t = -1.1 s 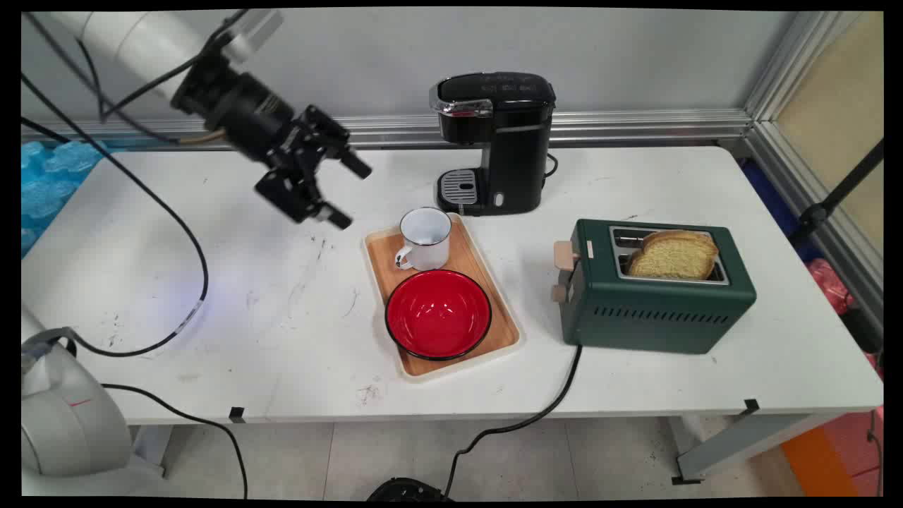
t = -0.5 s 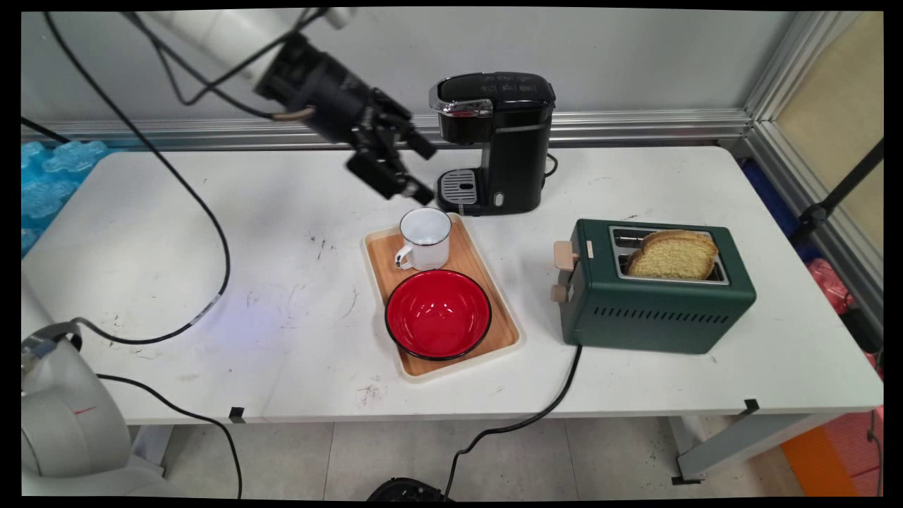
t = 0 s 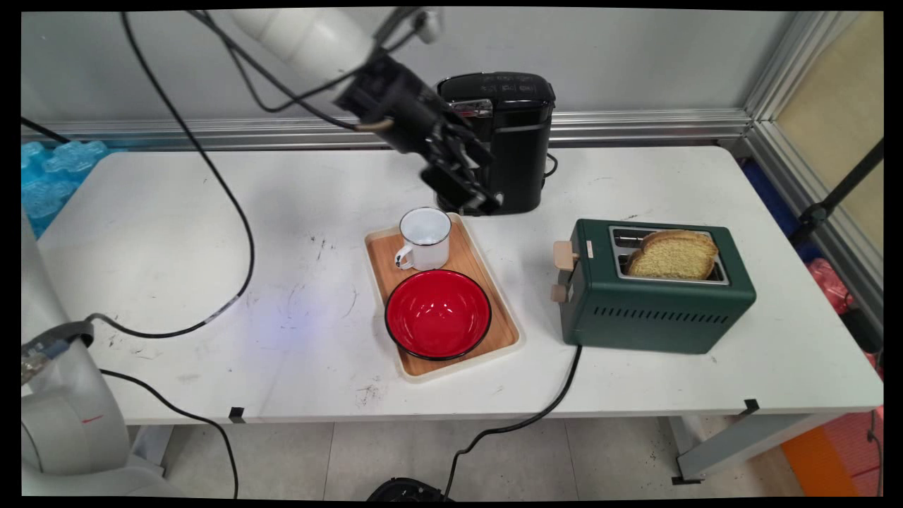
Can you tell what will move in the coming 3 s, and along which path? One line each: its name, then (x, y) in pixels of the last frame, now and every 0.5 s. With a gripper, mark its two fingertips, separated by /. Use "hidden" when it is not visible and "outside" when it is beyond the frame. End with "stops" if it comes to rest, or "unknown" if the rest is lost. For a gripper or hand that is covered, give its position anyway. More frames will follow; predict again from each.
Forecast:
beige toaster lever: (563, 255) (563, 255) (563, 256) (563, 257) (561, 266) (559, 275) (557, 282)
black robot gripper: (491, 161)/(497, 207) (538, 196)/(539, 221) (559, 219)/(555, 228) (568, 238)/(564, 245) (567, 250)/(562, 256) (565, 262)/(560, 268) (563, 272)/(559, 278)

